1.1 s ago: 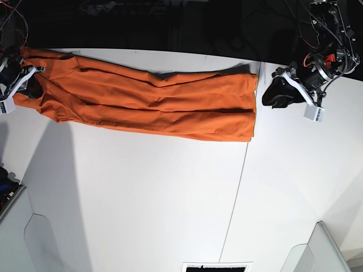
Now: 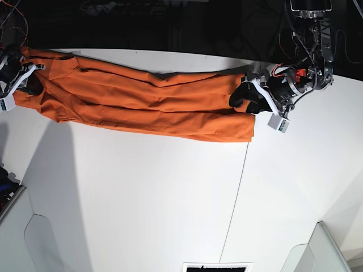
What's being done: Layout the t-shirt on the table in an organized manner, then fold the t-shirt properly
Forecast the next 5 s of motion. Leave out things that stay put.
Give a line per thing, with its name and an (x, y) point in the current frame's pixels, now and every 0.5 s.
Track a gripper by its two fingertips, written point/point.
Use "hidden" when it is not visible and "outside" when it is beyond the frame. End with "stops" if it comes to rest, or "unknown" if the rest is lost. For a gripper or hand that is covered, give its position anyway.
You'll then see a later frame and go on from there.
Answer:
orange t-shirt: (140, 99) (139, 99) (138, 99) (137, 100) (137, 101) (133, 100) (110, 96) (100, 94) (98, 93) (98, 92) (101, 93)
robot's left gripper: (244, 114)/(227, 106) (259, 105)/(243, 99) (238, 98)/(222, 90) (234, 103)/(231, 102) (238, 111)/(232, 109) (228, 123)/(226, 122) (137, 99)/(136, 97) (102, 88)/(98, 80) (83, 92)/(74, 73) (136, 105)/(125, 90) (180, 118)/(167, 106)
robot's right gripper: (37, 98)/(37, 98) (37, 98)/(37, 98) (37, 98)/(37, 98) (37, 98)/(37, 98) (37, 98)/(37, 98) (37, 98)/(37, 98) (38, 99)/(38, 99) (41, 98)/(41, 98) (11, 114)/(2, 113) (9, 88)/outside (33, 86)/(21, 83)

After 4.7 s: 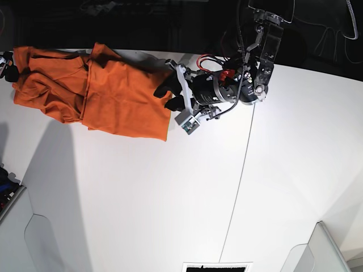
orange t-shirt: (98, 92) (103, 94) (109, 99) (125, 101) (136, 101) (136, 101) (136, 101) (136, 101) (141, 111) (148, 115) (152, 112)
robot's left gripper: (161, 108)/(150, 95) (181, 115)/(168, 103) (185, 96)/(173, 84) (184, 91)/(171, 80) (183, 91)/(170, 80) (203, 106)/(200, 102) (111, 96)/(108, 91) (142, 76)/(140, 72) (174, 104)/(172, 100) (180, 134)/(177, 131) (222, 106)/(220, 103)
robot's right gripper: (13, 85)/(2, 81) (36, 89)/(27, 87) (30, 106)/(29, 106) (102, 121)/(101, 121) (162, 123)/(145, 134) (82, 174)/(82, 174) (85, 169)/(85, 169) (104, 166)/(104, 166) (112, 156)/(112, 156) (121, 130)/(121, 130) (82, 114)/(82, 114)

